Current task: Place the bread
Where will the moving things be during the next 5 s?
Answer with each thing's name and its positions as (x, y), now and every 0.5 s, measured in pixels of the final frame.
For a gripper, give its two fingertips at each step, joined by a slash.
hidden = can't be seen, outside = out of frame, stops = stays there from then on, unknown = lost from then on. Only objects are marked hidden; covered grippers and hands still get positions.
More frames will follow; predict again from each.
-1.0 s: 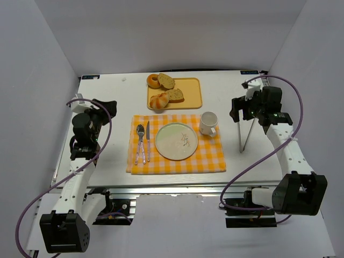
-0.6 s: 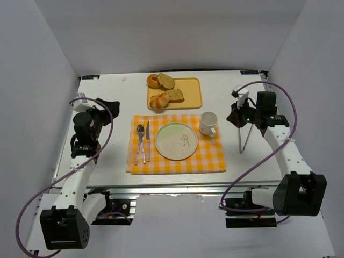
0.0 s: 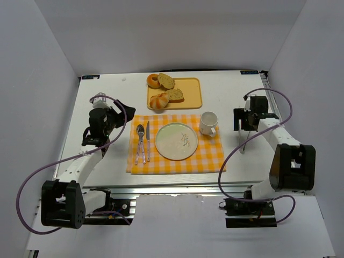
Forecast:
metal tongs: (245, 128) (245, 128) (246, 128) (239, 112) (219, 79) (194, 87) (186, 97) (182, 100) (179, 102) stops
robot's left gripper: (122, 115)/(134, 108) (120, 112)/(133, 105) (118, 111)/(131, 104) (117, 112)/(130, 105) (117, 112)/(130, 105) (115, 113)/(128, 106) (115, 114)/(128, 107) (114, 114)/(127, 107) stops
robot's right gripper: (236, 128)/(252, 127) (237, 135)/(251, 137) (242, 134)/(250, 135) (243, 128)/(245, 128) (220, 88)/(223, 84) (199, 89)/(201, 84) (192, 103)/(192, 96) (188, 103)/(186, 95) (186, 103)/(184, 95) (184, 102)/(182, 93) (184, 99)/(182, 93)

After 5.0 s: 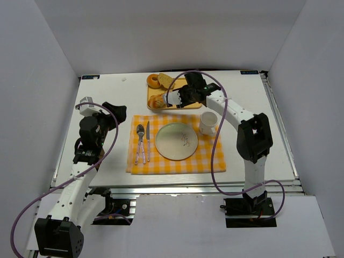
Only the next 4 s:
round striped bread roll: (157, 101) (157, 101) (160, 103) (167, 117) (174, 135) (175, 138) stops
metal tongs: (177, 100) (177, 99) (182, 102) (190, 116) (199, 136) (202, 139) (212, 104) (231, 107) (243, 123)
robot's right gripper: (184, 99)/(182, 93) (184, 97)/(183, 94) (186, 100)/(186, 97) (197, 114)/(197, 111) (206, 137)/(206, 134) (208, 142)/(207, 135) (211, 112)/(213, 110) (246, 116)/(248, 116) (239, 129)/(251, 129)

